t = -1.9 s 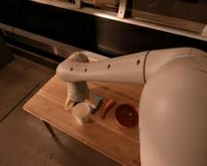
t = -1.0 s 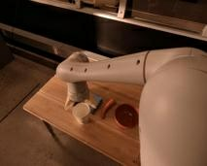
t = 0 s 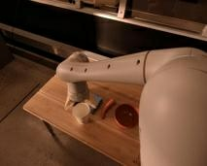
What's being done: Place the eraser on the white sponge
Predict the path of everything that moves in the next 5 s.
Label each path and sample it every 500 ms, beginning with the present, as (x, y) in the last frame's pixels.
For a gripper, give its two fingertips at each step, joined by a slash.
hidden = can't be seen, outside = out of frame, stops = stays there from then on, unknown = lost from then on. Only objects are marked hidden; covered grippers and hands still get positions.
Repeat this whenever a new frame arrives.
robot's right gripper: (69, 109)/(94, 106) (70, 106)/(95, 105) (76, 93)/(100, 97) (81, 91)/(103, 99) (82, 87)/(104, 92) (77, 83)/(99, 86) (73, 82)/(94, 84) (67, 84)/(88, 85) (64, 85)/(84, 87) (64, 87)/(83, 89) (64, 92)/(84, 94)

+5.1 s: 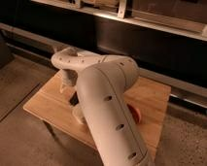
black eraser: (77, 97) (77, 97) (75, 97) (75, 96) (77, 93) (81, 89) (87, 89) (88, 93) (89, 96) (91, 98) (92, 98)
robot's right gripper: (64, 93)/(84, 94) (67, 95)/(85, 97) (71, 95)/(82, 97) (77, 95)/(78, 95) (79, 91)/(81, 91) (84, 86)/(86, 86) (91, 86)/(93, 87) (92, 91)/(93, 91) (93, 94)/(94, 94) (94, 96)/(95, 96) (96, 96)/(97, 96)

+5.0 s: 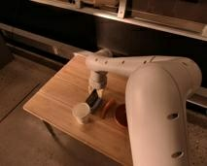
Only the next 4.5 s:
robot's right gripper: (96, 96)/(97, 96) (95, 96)/(97, 96) (93, 96)/(98, 98) (92, 96)/(99, 99) (91, 95)/(101, 100) (90, 95)/(102, 100) (90, 95)/(102, 100) (90, 94)/(101, 98) (88, 90)/(101, 94) (84, 86)/(97, 90)

